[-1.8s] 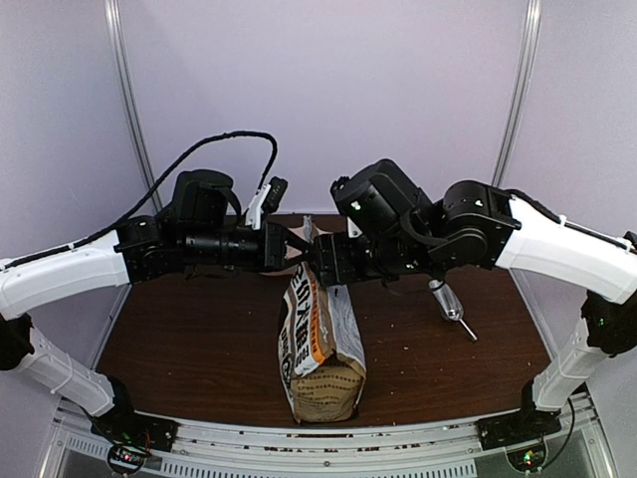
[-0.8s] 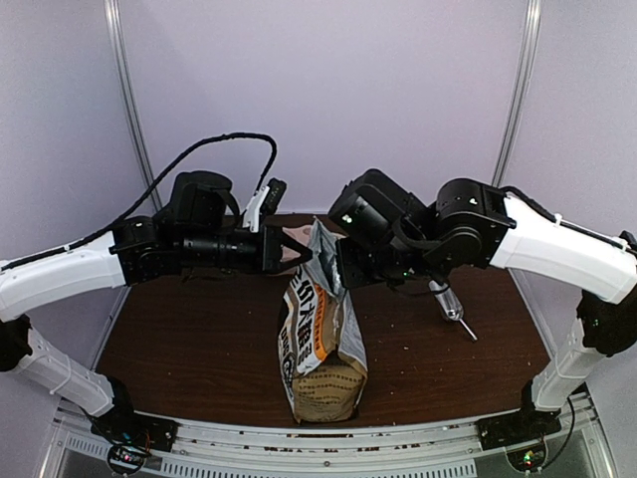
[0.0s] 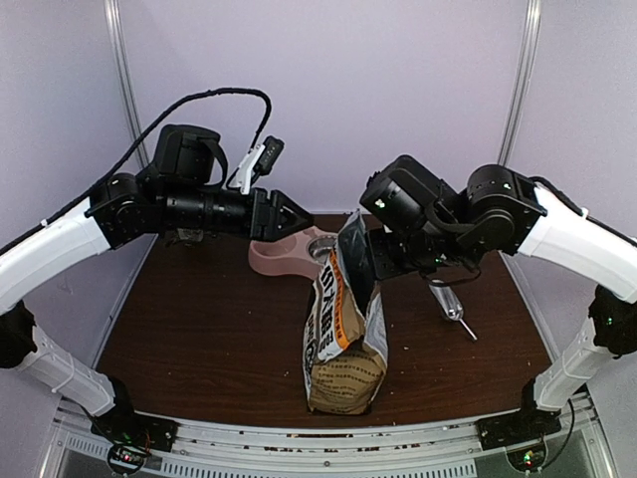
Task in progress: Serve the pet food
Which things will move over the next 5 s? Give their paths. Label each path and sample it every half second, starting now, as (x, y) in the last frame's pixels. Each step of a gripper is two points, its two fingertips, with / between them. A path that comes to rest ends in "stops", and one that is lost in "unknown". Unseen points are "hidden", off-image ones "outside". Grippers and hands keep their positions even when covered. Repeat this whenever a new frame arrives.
brown and white pet food bag: (345, 325) (343, 324) (360, 308) (378, 294) (392, 298) stops
robot's left gripper: (296, 221)/(313, 222) (315, 259)/(343, 261) (342, 273)/(342, 273) (343, 242)/(344, 242) (307, 216)/(337, 223) (239, 249)/(268, 252) (218, 265)/(248, 266) (232, 254)/(260, 256) (257, 255)/(279, 264) (271, 251)/(291, 263) (272, 253)/(293, 263)
robot's right gripper: (377, 252)/(378, 252) (361, 252)/(363, 252) (373, 251)/(374, 251) (423, 229)/(424, 229) (426, 220)/(444, 220) (474, 223)/(506, 234) (453, 293)/(478, 305) (448, 308)/(464, 315) (448, 307)/(461, 313) stops

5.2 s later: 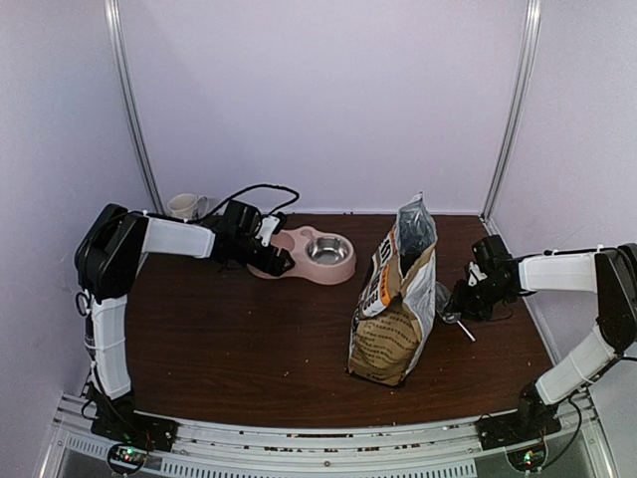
metal scoop: (447, 306) (444, 304) (451, 281) (460, 228) (408, 155) (351, 165) (360, 164) (366, 167) (357, 181) (323, 220) (305, 253)
pink double pet bowl: (302, 255) (302, 278) stops
robot's left gripper: (273, 256)/(294, 266) (283, 288)/(306, 298) (240, 248)/(268, 257) (238, 217)/(266, 225) (303, 211)/(329, 219) (337, 229)/(361, 236) (345, 223)/(362, 228) (366, 230)/(379, 238) (376, 236)/(378, 237) (329, 253)/(331, 255) (289, 335)/(287, 337)
robot's right gripper: (445, 308)/(458, 314) (449, 310)/(454, 312) (455, 306)/(456, 307) (475, 239)/(476, 240) (405, 174)/(406, 175) (361, 185)/(362, 186) (373, 183)/(374, 184) (371, 190)/(372, 191) (377, 193)/(378, 194) (389, 207)/(413, 207) (377, 233)/(384, 212)

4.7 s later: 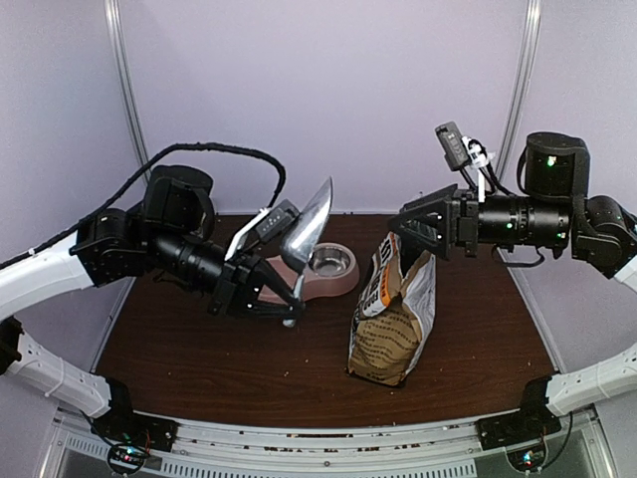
metal scoop: (307, 238) (304, 266) (306, 284) (313, 287) (334, 265) (344, 225) (337, 202) (325, 206) stops
robot's left gripper: (303, 309)/(302, 311) (283, 346)/(281, 349) (288, 358)/(285, 360) (289, 361)/(286, 363) (299, 316)/(293, 340) (284, 233)/(292, 254) (281, 217)/(286, 228) (286, 221)/(289, 228) (288, 222)/(291, 228) (291, 226)/(293, 228) (294, 226)/(295, 228)
robot's right gripper: (390, 222)/(405, 209) (355, 238)/(356, 213) (334, 238)/(329, 220) (336, 243)/(335, 241) (364, 241)/(364, 240) (389, 209)/(390, 210) (369, 200)/(370, 201) (365, 197)/(365, 198) (361, 203)/(362, 204) (363, 202)/(363, 203) (374, 197)/(382, 204)

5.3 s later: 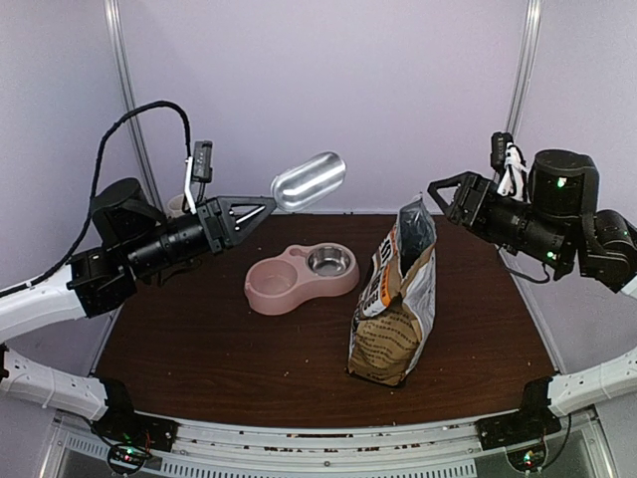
brown and white pet food bag: (396, 299) (396, 299) (414, 287) (472, 287) (415, 320) (401, 325) (404, 324) (404, 326) (404, 328) (402, 328) (395, 328)
metal scoop: (302, 186) (292, 202) (290, 210) (280, 213) (265, 281) (271, 318) (298, 320) (328, 320) (355, 341) (361, 349) (357, 339)
robot's left gripper: (272, 203)/(274, 203) (263, 215)/(265, 214) (261, 222)/(263, 221) (251, 222)/(252, 221) (241, 288)/(243, 288) (242, 325)/(244, 325) (274, 318)/(276, 318) (303, 325)/(306, 326) (328, 351)/(332, 353) (331, 348)/(335, 349) (319, 346)/(323, 345)
robot's right gripper: (430, 187)/(452, 201) (422, 237)/(439, 241) (455, 228)/(456, 228) (467, 230)/(468, 230) (358, 310)/(359, 310) (341, 313)/(342, 313) (352, 310)/(353, 310) (358, 307)/(360, 307) (376, 315)/(377, 315) (360, 320)/(361, 320) (340, 314)/(342, 313)

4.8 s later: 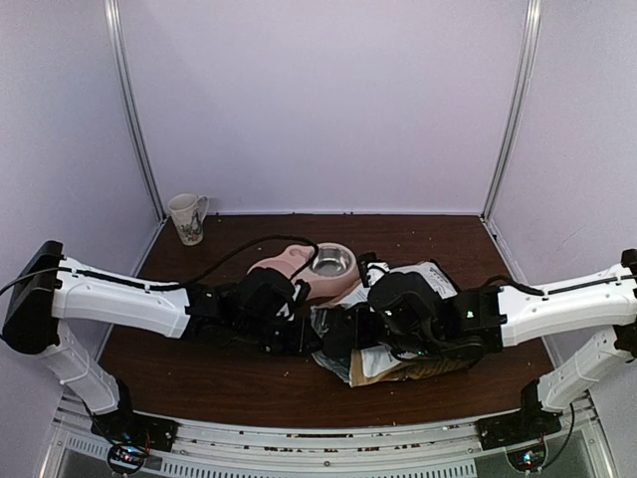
brown and white pet food bag: (395, 328) (395, 328) (400, 328) (414, 330) (421, 334) (421, 332) (422, 330) stops
metal scoop: (351, 341) (369, 336) (391, 333) (410, 331) (409, 323) (379, 316) (361, 311) (347, 308) (319, 290) (271, 265) (247, 273)
portion of brown kibble: hidden hidden hidden hidden hidden (382, 321) (369, 315) (357, 313) (329, 295) (279, 266) (255, 274)
robot's left gripper: (317, 345)/(321, 345) (331, 346)/(335, 345) (352, 335)/(355, 334) (374, 333)/(378, 333) (377, 329)/(379, 328) (354, 321)/(356, 319) (335, 313)/(336, 310) (322, 313)/(323, 310) (294, 299)/(295, 296) (245, 272)/(246, 269) (221, 277)/(222, 274)
robot's right gripper: (344, 316)/(345, 316) (340, 316)/(341, 316) (341, 318)/(342, 318) (355, 312)/(356, 311) (373, 299)/(374, 299) (389, 286)/(390, 286) (389, 285)/(391, 285) (397, 277)/(398, 278) stops

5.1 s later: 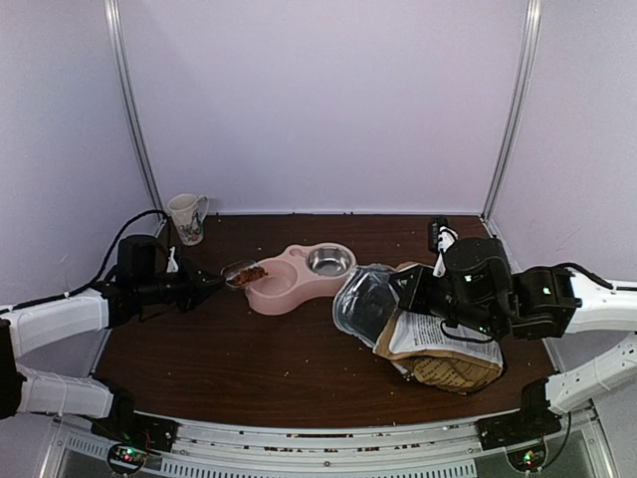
brown and white pet food bag: (418, 327) (418, 327) (418, 327) (418, 327) (418, 327) (417, 327) (413, 333) (409, 338) (408, 339) (428, 346) (437, 346)
metal scoop: (241, 275) (245, 274) (248, 270) (247, 266) (247, 256) (247, 245) (272, 281) (324, 322) (387, 336) (413, 343) (411, 360)
portion of brown kibble: (249, 276) (253, 276) (259, 276) (270, 280) (274, 281) (278, 282) (280, 283) hidden hidden hidden hidden
robot's left gripper: (222, 282)/(223, 278) (228, 280)/(230, 277) (230, 279)/(232, 276) (231, 270)/(234, 268) (228, 254)/(232, 252) (230, 251)/(234, 251) (254, 283)/(257, 283) (286, 325)/(289, 326) (351, 329)/(355, 330) (385, 339)/(388, 340) (389, 357)/(391, 358)
robot's right gripper: (393, 278)/(394, 279) (392, 278)/(393, 279) (392, 279)/(393, 279) (393, 279)/(394, 279) (394, 278)/(395, 278) (393, 279)/(395, 279) (374, 291)/(376, 291) (348, 315)/(349, 314) (357, 309)/(359, 308) (373, 313)/(375, 313) (389, 308)/(390, 308)

